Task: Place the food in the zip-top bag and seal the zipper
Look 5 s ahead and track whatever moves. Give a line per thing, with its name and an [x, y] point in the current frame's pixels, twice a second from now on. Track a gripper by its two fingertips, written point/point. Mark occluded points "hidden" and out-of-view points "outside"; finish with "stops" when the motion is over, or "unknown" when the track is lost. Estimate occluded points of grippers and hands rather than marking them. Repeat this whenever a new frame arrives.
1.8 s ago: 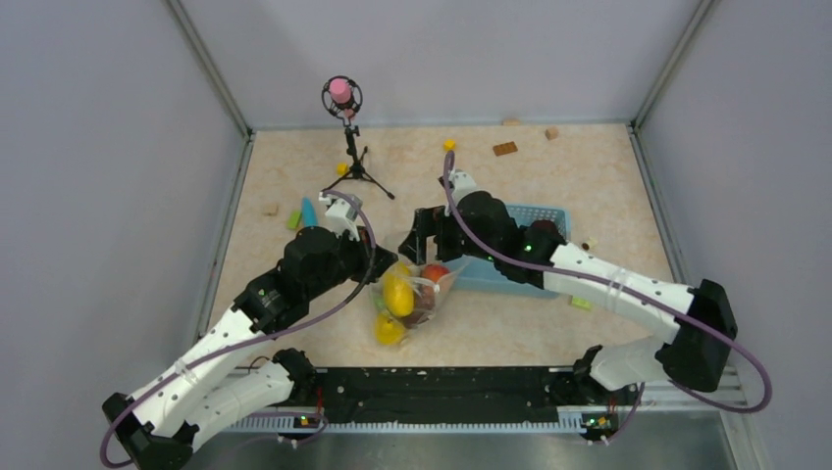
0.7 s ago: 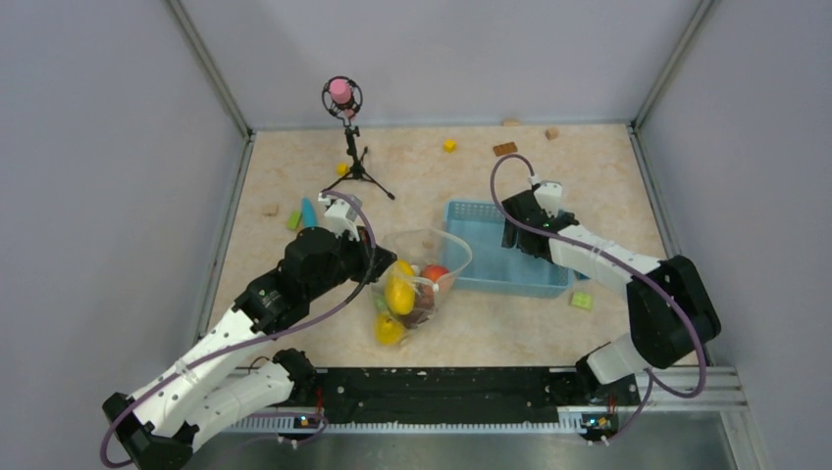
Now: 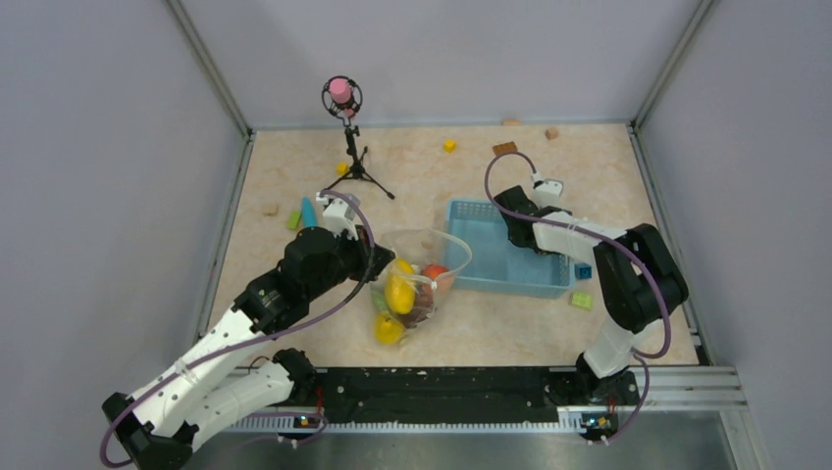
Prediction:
clear zip-top bag with white dots: [417, 284] [417, 284] [417, 284] [416, 284] [416, 284] [416, 284] [417, 286] [421, 283] [437, 270] [454, 253] [457, 255]
dark red apple: hidden hidden [462, 227] [426, 247] [420, 259] [425, 257] [428, 257] [429, 254] [445, 244] [471, 235] [472, 237]
light blue plastic basket: [510, 248] [508, 248] [508, 248] [508, 248] [508, 248] [508, 248] [508, 248] [508, 248] [517, 246] [537, 239] [537, 239]
yellow mango: [399, 287] [399, 287] [400, 288] [400, 288] [400, 288] [400, 289] [402, 291] [404, 292] [412, 276] [433, 253] [435, 255]
orange-red peach: [435, 278] [435, 278] [435, 279] [434, 282] [433, 287] [437, 283] [438, 284] [440, 282] [450, 276] [467, 268] [470, 269]
small round yellow fruit: [389, 330] [389, 330] [389, 330] [389, 330] [389, 330] [387, 330] [387, 330] [390, 329] [397, 309] [413, 283] [412, 282]
robot's left gripper: [392, 253]/[392, 253] [392, 253]/[392, 253] [395, 255]/[395, 255] [395, 256]/[395, 256] [395, 256]/[395, 256] [396, 257]/[396, 257] [399, 258]/[399, 258] [409, 265]/[409, 265] [418, 234]/[418, 234] [429, 223]/[447, 235] [410, 267]/[427, 298]
robot's right gripper: [530, 235]/[559, 243] [528, 223]/[557, 229] [455, 237]/[472, 222] [418, 264]/[432, 245] [412, 267]/[431, 241] [434, 244]/[462, 221] [443, 239]/[457, 230] [446, 234]/[447, 234] [476, 230]/[477, 230] [504, 226]/[504, 227] [506, 229]/[507, 229]

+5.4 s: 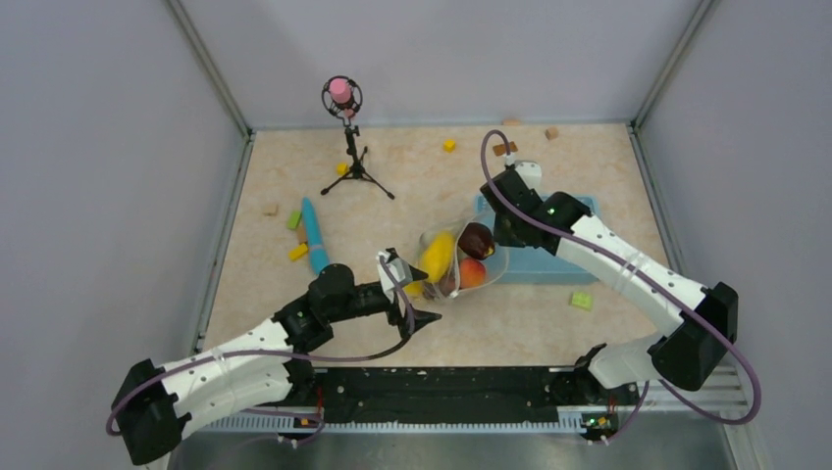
clear zip-top bag with white dots: [459, 260] [459, 262] [458, 262] [455, 259] [451, 255] [442, 267] [439, 273] [435, 277] [430, 280] [423, 284] [403, 276]
dark red apple: [476, 240] [478, 247] [476, 247] [471, 244] [464, 239] hidden hidden hidden hidden [458, 271] [437, 266]
yellow mango: [438, 257] [439, 258] [438, 257] [435, 255] [432, 255] [433, 258] [429, 258] [423, 259] [419, 260] [410, 266] [385, 263]
orange-red peach: [472, 273] [471, 278] [470, 279] [467, 275] [463, 268] [456, 271] [452, 276] [449, 279] [445, 278] [431, 279] [407, 270]
small round yellow fruit: [415, 287] hidden hidden hidden [413, 300] [410, 298] [408, 298] [404, 301] [401, 304] [385, 303] [369, 288]
robot's left gripper: [428, 277]/[441, 314] [436, 272]/[449, 311] [445, 284]/[451, 306] [447, 291]/[447, 291] [436, 272]/[436, 272] [428, 276]/[428, 276] [426, 276]/[426, 276] [425, 276]/[425, 276] [420, 273]/[420, 273] [388, 260]/[388, 260] [352, 249]/[352, 249]
robot's right gripper: [504, 235]/[505, 235] [496, 243]/[497, 243] [495, 244]/[496, 244] [497, 241]/[506, 242] [461, 239]/[480, 210] [431, 287]/[425, 252] [422, 275]/[420, 257] [419, 270]/[419, 266] [420, 269]/[420, 267] [436, 257]/[436, 255] [452, 249]/[452, 248]

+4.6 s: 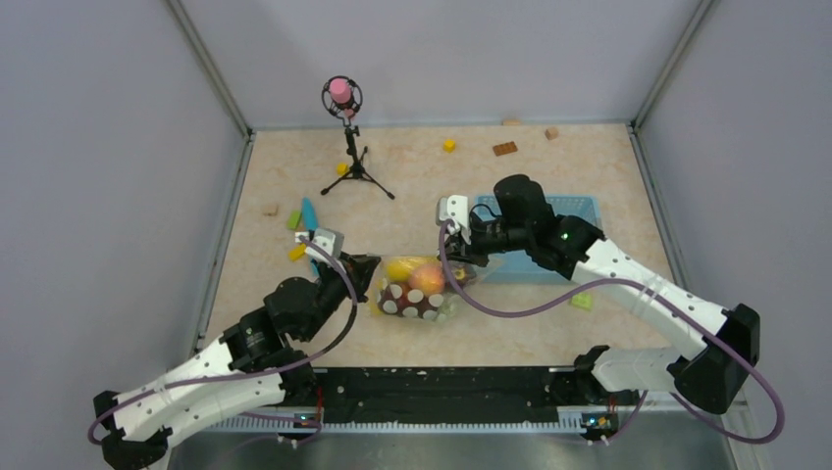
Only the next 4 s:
clear zip-top bag with white dots: [421, 286] [397, 273] [394, 271] [395, 271] [415, 255] [426, 226] stops
dark red apple: [458, 271] [429, 264] [423, 260] [424, 261] [443, 234] [454, 204] stops
yellow mango: [407, 269] [377, 261] [371, 260] [370, 258] [401, 237] hidden hidden hidden hidden
orange-red peach: [426, 279] [399, 266] [390, 265] [391, 265] [414, 233] [426, 197] stops
small round yellow fruit: [378, 302] [365, 283] hidden hidden [381, 278] [398, 257] [398, 251] stops
robot's left gripper: [377, 255]/[377, 255] [345, 249]/[345, 249] [332, 251]/[332, 251] [335, 248]/[335, 248] [358, 226]/[363, 224] [333, 216]/[369, 202] [316, 229]/[352, 212] [308, 257]/[341, 237] [306, 274]/[339, 254]
robot's right gripper: [439, 253]/[439, 252] [455, 249]/[455, 248] [459, 244]/[460, 243] [460, 246]/[461, 245] [476, 217]/[477, 217] [482, 186]/[483, 186] [474, 181]/[508, 177] [530, 224]/[569, 230] [546, 232]/[584, 240]

